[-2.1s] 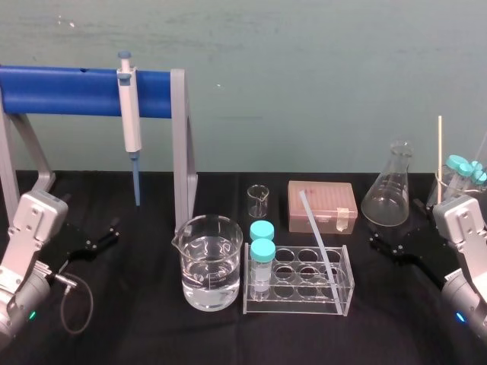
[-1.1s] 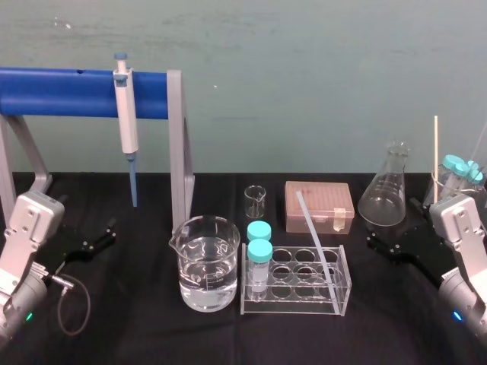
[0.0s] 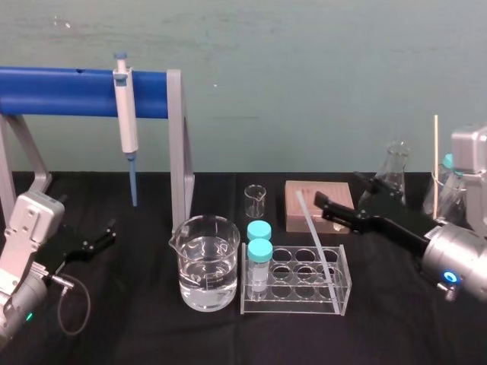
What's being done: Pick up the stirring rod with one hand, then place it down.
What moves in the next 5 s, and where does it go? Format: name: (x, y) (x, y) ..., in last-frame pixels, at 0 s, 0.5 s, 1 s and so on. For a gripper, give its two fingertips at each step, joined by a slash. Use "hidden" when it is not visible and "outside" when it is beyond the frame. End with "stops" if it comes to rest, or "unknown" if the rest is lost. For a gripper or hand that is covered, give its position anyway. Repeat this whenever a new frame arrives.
translucent white stirring rod: (320, 252) (320, 252) (320, 252) (320, 252) (320, 253) (322, 247) (324, 235) (328, 221) (336, 195) (344, 170) (350, 150)
robot's right gripper: (316, 195)/(351, 178) (288, 225)/(320, 203) (289, 236)/(321, 214) (293, 232)/(316, 215) (301, 226)/(310, 220) (307, 219)/(309, 217) (311, 208)/(314, 206) (323, 198)/(326, 196) (348, 126)/(351, 124) (352, 119)/(355, 117) (354, 123)/(356, 121)

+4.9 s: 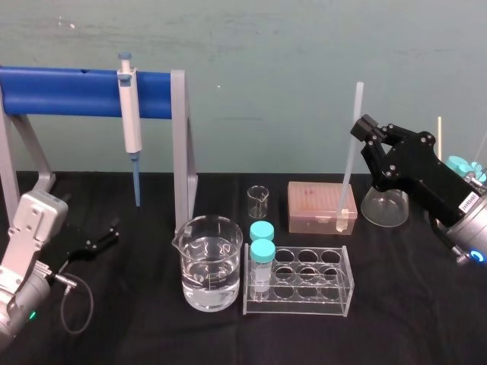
translucent white stirring rod: (351, 150) (349, 151) (348, 153) (348, 154) (348, 156) (347, 162) (344, 186) (342, 211) (336, 221) (336, 223) (336, 231)
robot's right gripper: (354, 122)/(356, 120) (353, 124)/(356, 122) (350, 125)/(353, 123) (350, 126)/(353, 125) (351, 129)/(353, 127) (350, 133)/(352, 131) (354, 153)/(356, 151) (348, 188)/(349, 186) (341, 199)/(343, 197) (339, 201)/(341, 198) (338, 210)/(339, 208)

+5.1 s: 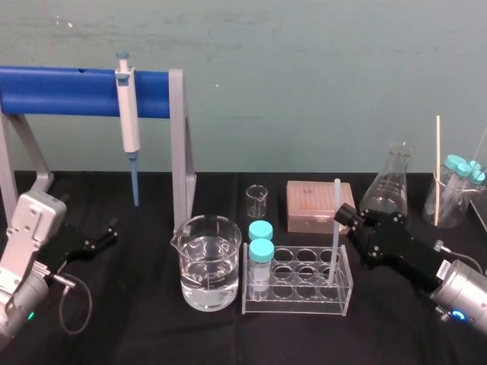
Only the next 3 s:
translucent white stirring rod: (336, 233) (335, 242) (333, 249) (328, 250) (320, 255) stops
robot's right gripper: (337, 211)/(339, 209) (334, 222)/(336, 220) (333, 226)/(335, 224) (327, 228)/(336, 218) (320, 234)/(341, 211) (336, 206)/(368, 182) (378, 203)/(418, 195)

